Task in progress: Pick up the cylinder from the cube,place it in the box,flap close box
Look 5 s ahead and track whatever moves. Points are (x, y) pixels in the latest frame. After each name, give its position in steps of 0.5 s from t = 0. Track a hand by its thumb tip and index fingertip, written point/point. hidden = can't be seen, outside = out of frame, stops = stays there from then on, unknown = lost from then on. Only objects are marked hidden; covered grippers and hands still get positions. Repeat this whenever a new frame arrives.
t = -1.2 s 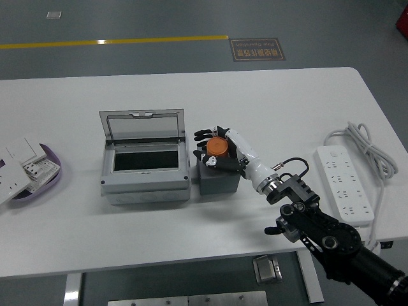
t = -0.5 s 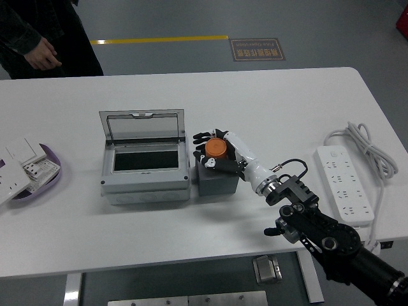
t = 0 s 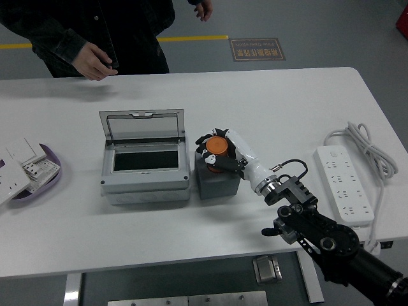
orange cylinder: (217, 152) (193, 131) (161, 144) (156, 159) (158, 159) hidden hidden (147, 166) stops
transparent hinged box lid: (143, 126) (143, 126) (143, 126) (143, 126) (143, 126) (143, 126) (143, 126) (143, 127) (142, 128) (145, 157) (145, 157)
black and white robot hand: (201, 152)/(196, 142) (177, 137)/(169, 125) (146, 154)/(138, 144) (142, 171)/(134, 160) (144, 169)/(133, 151) (136, 163)/(126, 133) (129, 150)/(124, 109) (148, 116)/(153, 77) (152, 140)/(150, 108) (151, 184)/(147, 150) (186, 144)/(187, 113)
human hand on the left: (111, 62)/(117, 73) (121, 92)/(115, 109) (122, 112)/(104, 139) (121, 112)/(105, 142) (123, 111)/(105, 141) (124, 111)/(105, 141) (124, 112)/(104, 141) (124, 112)/(104, 142) (124, 112)/(104, 142) (119, 125)/(98, 153) (65, 79)/(47, 95)
human hand on the right: (196, 11)/(205, 20) (183, 89)/(196, 102) (172, 109)/(194, 132) (169, 110)/(187, 140) (170, 110)/(188, 138) (170, 110)/(189, 136) (170, 110)/(189, 136) (171, 109)/(188, 140) (172, 110)/(187, 138) (171, 118)/(191, 138) (177, 103)/(191, 118)

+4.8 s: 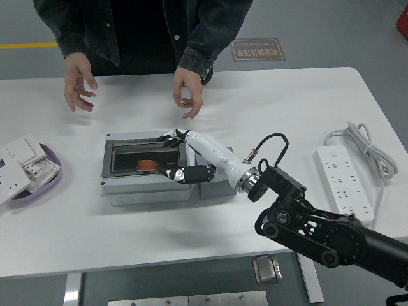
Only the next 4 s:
black and white robot hand: (158, 170)/(157, 139) (229, 104)/(233, 75) (356, 40)/(355, 27) (369, 32)/(368, 19) (362, 35)/(362, 24) (347, 55)/(344, 44) (314, 82)/(305, 71) (259, 106)/(256, 96) (268, 112)/(266, 102)
human hand on the left: (96, 88)/(73, 110) (19, 66)/(6, 73) outside outside outside outside outside outside outside

